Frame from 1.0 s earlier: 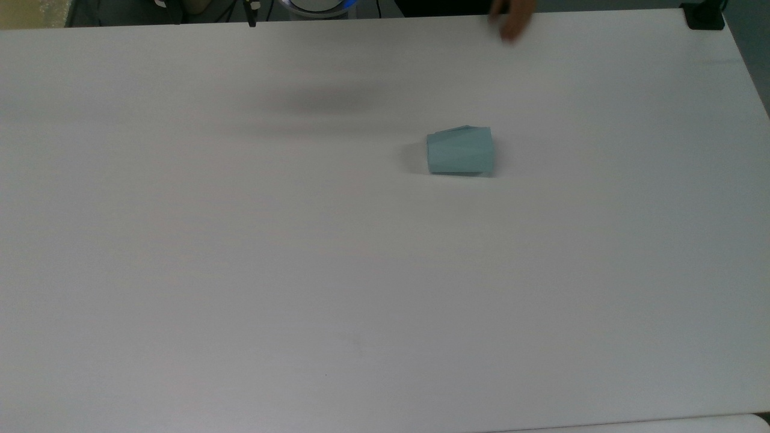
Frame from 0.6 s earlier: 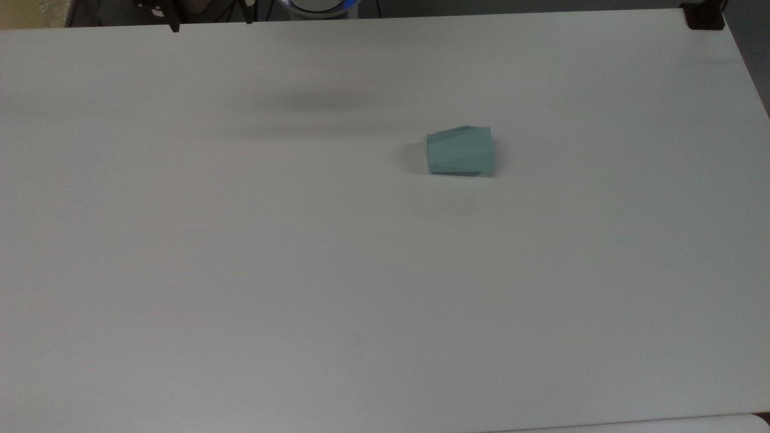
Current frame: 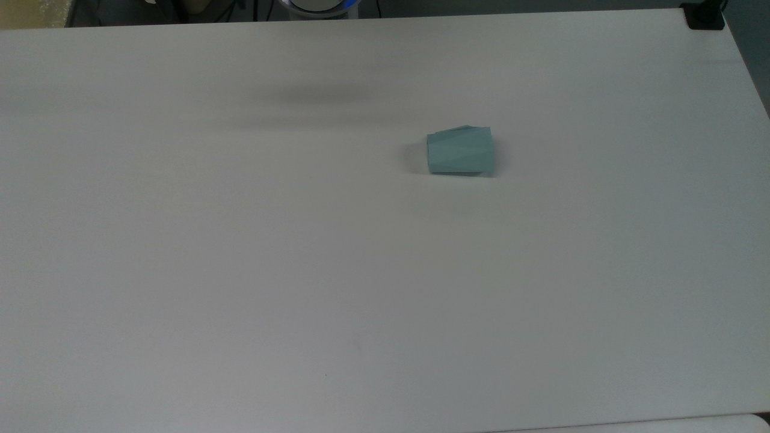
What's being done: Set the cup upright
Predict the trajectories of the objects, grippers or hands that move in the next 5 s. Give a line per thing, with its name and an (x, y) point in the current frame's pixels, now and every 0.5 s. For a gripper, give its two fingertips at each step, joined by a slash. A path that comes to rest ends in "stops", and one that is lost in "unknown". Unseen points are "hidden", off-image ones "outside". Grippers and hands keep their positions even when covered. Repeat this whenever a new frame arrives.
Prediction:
black robot gripper: (170, 10)/(243, 7) outside (375, 40)/(439, 39) (436, 89)/(490, 99) (476, 100)/(516, 116) (485, 112)/(518, 130) (471, 132)/(498, 152) (462, 132)/(487, 154) (461, 134)/(483, 153) (459, 140)/(464, 144) (451, 140)/(456, 145)

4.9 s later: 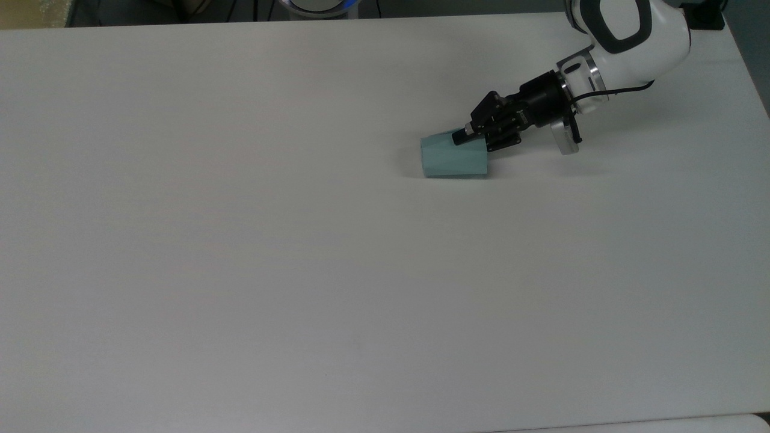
teal faceted cup: (455, 154) (447, 151) (384, 137) (325, 123) (284, 137) (284, 157) (287, 165) stops
black robot gripper: (455, 141)/(460, 146) (435, 137)/(442, 141) (360, 133)/(368, 134) (295, 125)/(303, 126) (251, 135)/(261, 137) (252, 154)/(262, 157) (251, 160)/(270, 164) (232, 134)/(283, 144) (221, 80)/(288, 84) (210, 38)/(284, 37) (201, 28)/(276, 28)

